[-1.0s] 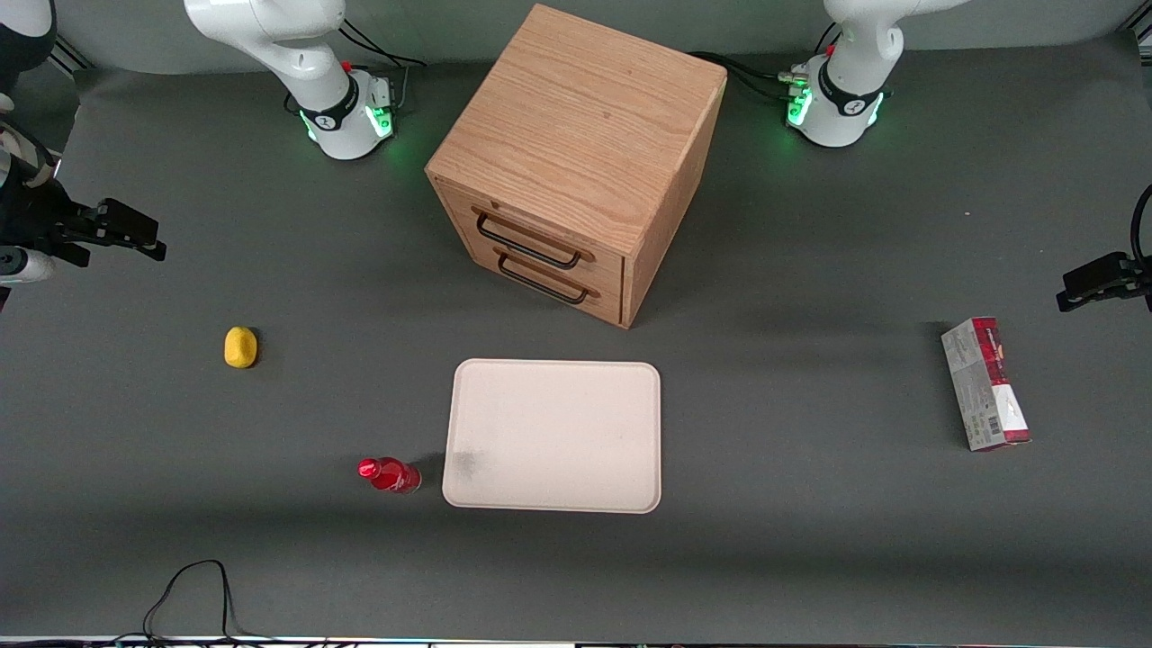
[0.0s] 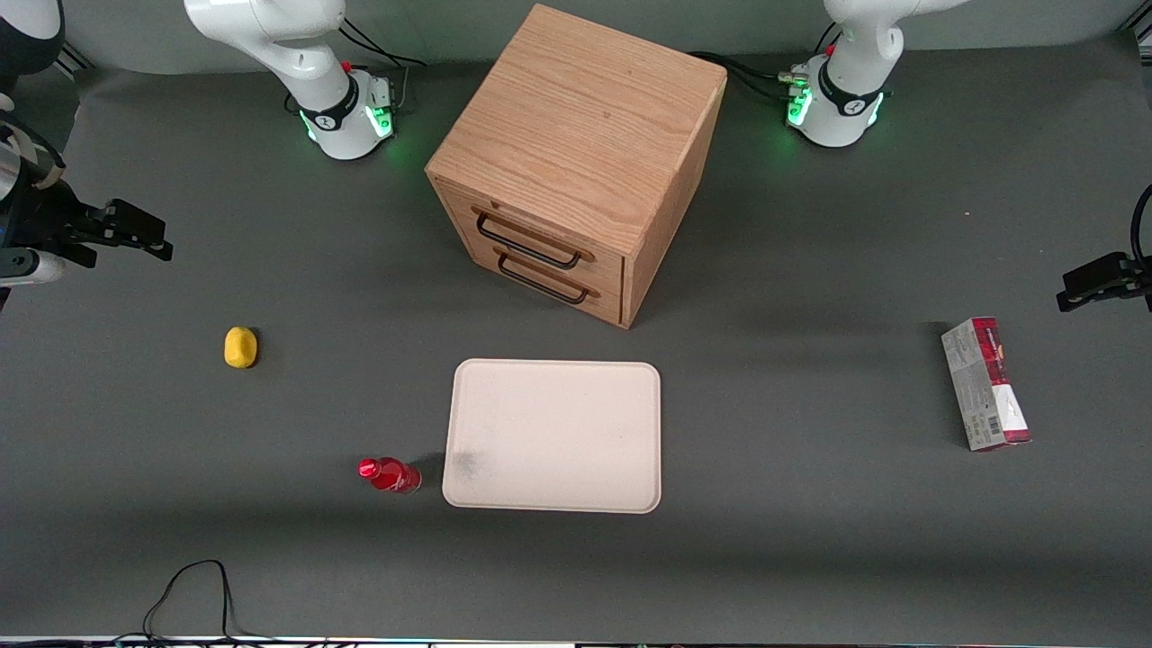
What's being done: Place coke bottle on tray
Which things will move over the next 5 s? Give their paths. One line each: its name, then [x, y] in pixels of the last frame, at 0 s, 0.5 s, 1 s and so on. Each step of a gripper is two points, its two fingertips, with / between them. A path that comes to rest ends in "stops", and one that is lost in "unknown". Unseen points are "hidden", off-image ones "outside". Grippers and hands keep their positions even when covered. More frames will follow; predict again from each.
red coke bottle: [392, 475] [392, 475] [392, 475] [392, 475] [392, 475] [392, 475] [392, 475] [392, 475] [389, 473] [356, 443] [301, 375]
gripper: [99, 261]/[169, 255] [122, 280]/[192, 272] [208, 332]/[279, 324] [276, 407]/[344, 395] [275, 449]/[341, 437] [321, 475]/[381, 464] [344, 477]/[399, 467] [355, 473]/[395, 465] [366, 467]/[385, 464] [328, 439]/[349, 435] [246, 346]/[271, 341]

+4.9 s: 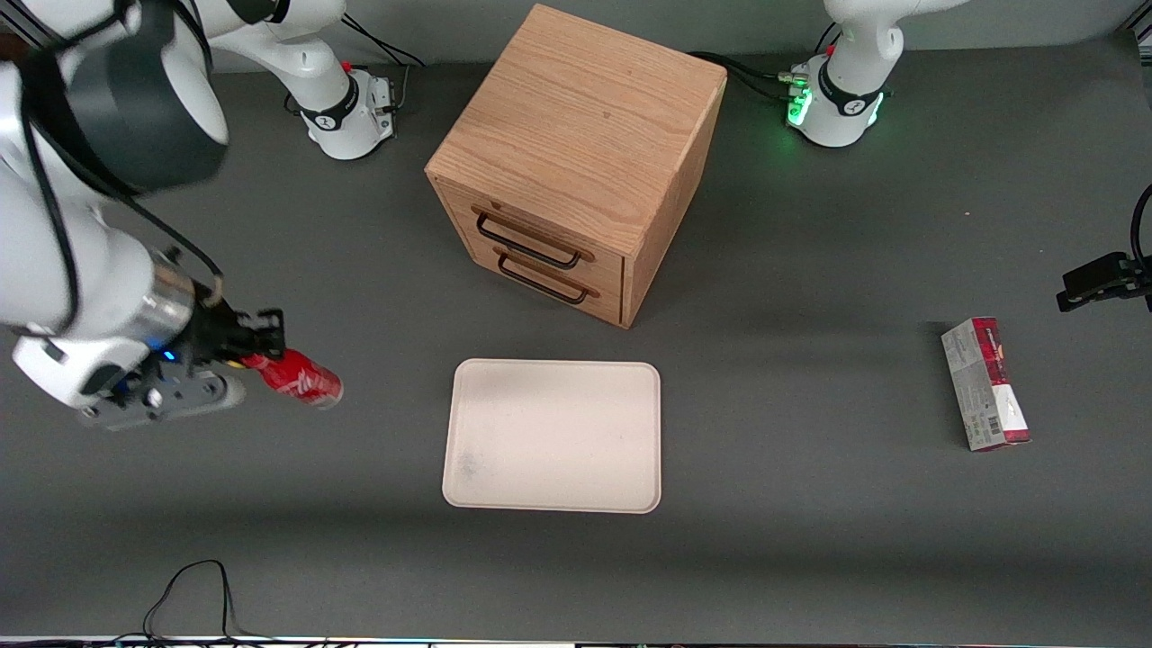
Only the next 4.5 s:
red coke bottle: [295, 376] [328, 368] [413, 366] [447, 426] [465, 449] stops
gripper: [258, 361]/[283, 356] [283, 347]/[307, 342] [384, 338]/[408, 332] [420, 413]/[441, 409] [447, 443]/[465, 439] [444, 448]/[475, 443] [404, 420]/[464, 410] [291, 331]/[365, 315] [134, 303]/[209, 290] [96, 280]/[167, 274]

